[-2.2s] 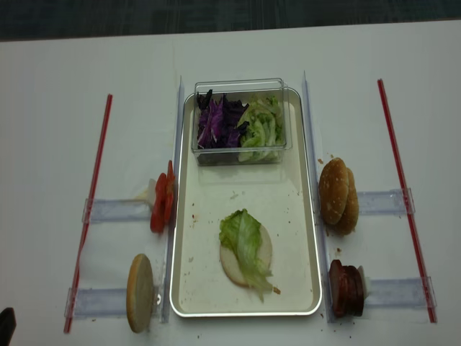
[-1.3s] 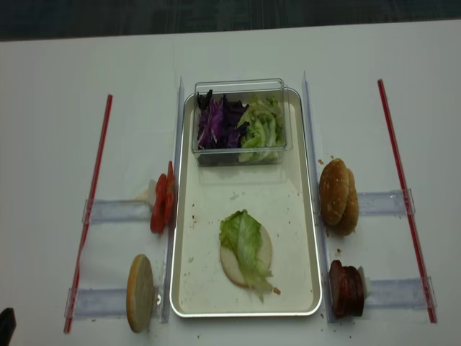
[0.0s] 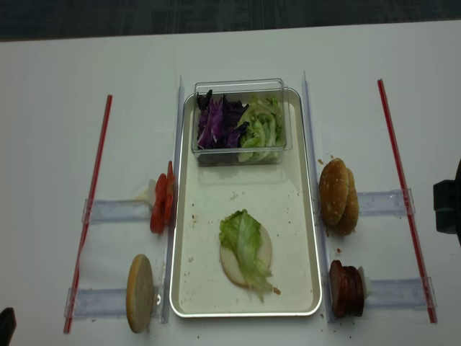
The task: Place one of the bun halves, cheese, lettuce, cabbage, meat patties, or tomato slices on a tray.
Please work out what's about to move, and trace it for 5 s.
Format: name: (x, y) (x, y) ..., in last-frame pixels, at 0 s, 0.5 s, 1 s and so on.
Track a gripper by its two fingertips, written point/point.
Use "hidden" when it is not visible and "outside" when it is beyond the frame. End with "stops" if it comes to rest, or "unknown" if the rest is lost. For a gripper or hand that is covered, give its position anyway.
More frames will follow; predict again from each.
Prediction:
right gripper: outside (417, 230)/(448, 236) (392, 248)/(424, 255) (353, 266)/(385, 271) (330, 272)/(362, 277) (328, 270)/(359, 273) (320, 279)/(352, 280) (320, 283)/(352, 284) (320, 286)/(352, 286) (327, 287)/(346, 287) (332, 287)/(342, 287)

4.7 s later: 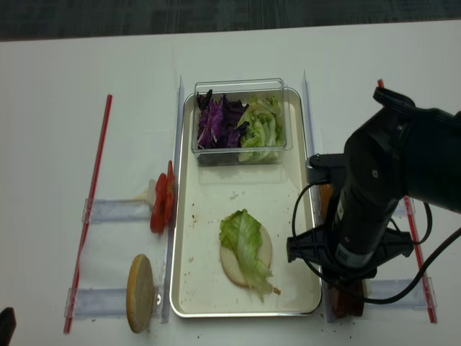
round meat slice: (336, 287) (336, 287) (337, 287) (324, 278) (311, 270) (287, 263) (258, 257) (237, 251) (239, 245) (242, 243) (243, 247)
right gripper: (331, 288)/(343, 288) (333, 287)/(341, 287) (334, 287)/(341, 287) (322, 278)/(329, 279) (310, 270)/(316, 271) (286, 264)/(292, 266) (258, 259)/(264, 261) (237, 253)/(242, 255) (240, 245)/(245, 248) (242, 244)/(247, 246) (243, 247)/(248, 250)

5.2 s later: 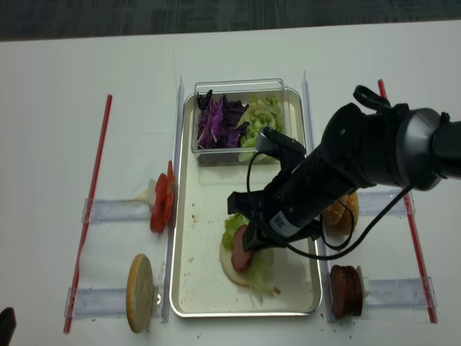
right gripper: (243, 249)/(249, 252) (241, 249)/(262, 254) (248, 246)/(271, 249) (257, 231)/(283, 229) (274, 207)/(300, 202) (286, 177)/(314, 171) (298, 164)/(326, 160) (327, 143)/(355, 142) (360, 125)/(388, 127) (381, 136)/(410, 137) (402, 152)/(434, 153)

